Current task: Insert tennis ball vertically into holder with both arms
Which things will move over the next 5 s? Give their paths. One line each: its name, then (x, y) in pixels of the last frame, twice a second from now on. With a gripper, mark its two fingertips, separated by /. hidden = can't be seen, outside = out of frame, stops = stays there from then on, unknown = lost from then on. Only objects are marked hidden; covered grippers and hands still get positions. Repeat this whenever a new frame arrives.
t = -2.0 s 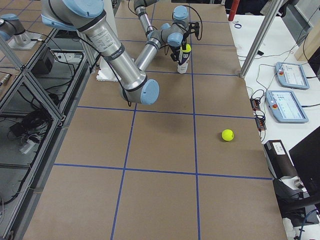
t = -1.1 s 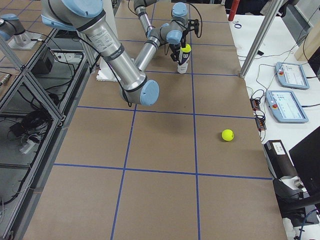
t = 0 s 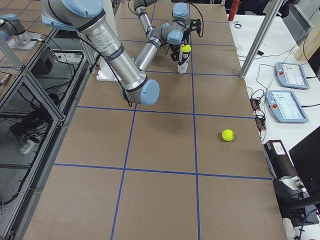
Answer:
yellow tennis ball: (186, 49) (186, 49) (186, 49) (186, 50) (184, 60) (183, 65) (182, 67) stops
robot's right gripper: (188, 43)/(188, 43) (188, 44)/(188, 44) (187, 44)/(187, 44) (186, 44)/(186, 44) (186, 45)/(186, 45) (185, 46)/(185, 46) (185, 45)/(185, 45) (185, 45)/(185, 45) (186, 41)/(186, 45) (190, 38)/(190, 49) (196, 43)/(195, 55)

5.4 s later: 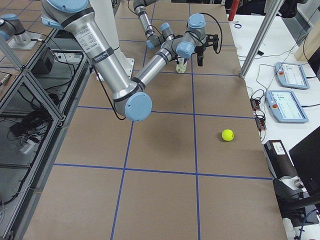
yellow tennis ball: (227, 135) (227, 135) (227, 135) (227, 135) (227, 135) (228, 135) (228, 135) (228, 135) (233, 128) (239, 112) (238, 96)
robot's right gripper: (201, 53)/(201, 65) (216, 79)/(219, 90) (227, 109)/(232, 121) (227, 122)/(232, 134) (226, 125)/(231, 136) (226, 126)/(232, 137) (225, 128)/(231, 139) (224, 131)/(230, 141) (230, 127)/(234, 134) (238, 105)/(241, 113) (235, 85)/(237, 93)

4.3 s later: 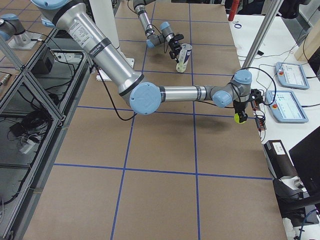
yellow tennis ball: (240, 118) (238, 102) (236, 85) (219, 62) (206, 45) (199, 43) (193, 40) (189, 39) (186, 41) (184, 48) (183, 58)
robot's right gripper: (237, 114)/(241, 122) (236, 89)/(239, 97) (230, 75)/(231, 83) (217, 57)/(217, 66) (204, 39)/(203, 47) (194, 34)/(193, 41) (191, 35)/(190, 42) (188, 36)/(186, 43) (185, 38)/(184, 45) stops

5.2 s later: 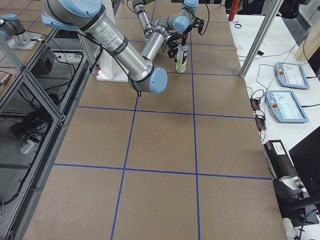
robot's left gripper: (185, 59)/(177, 62) (185, 58)/(177, 62) (183, 55)/(174, 58) (181, 49)/(172, 52) (190, 36)/(183, 40) (197, 17)/(193, 21) outside/(195, 3) outside/(189, 3) outside/(186, 3) outside/(185, 3) outside/(185, 1)
robot's right gripper: (185, 35)/(183, 45) (184, 33)/(182, 44) (185, 33)/(183, 43) (190, 36)/(187, 47) (201, 55)/(199, 67) (210, 97)/(213, 110) (207, 128)/(211, 143) (200, 139)/(203, 154) (195, 144)/(197, 160) (190, 143)/(191, 160) (188, 144)/(189, 161)

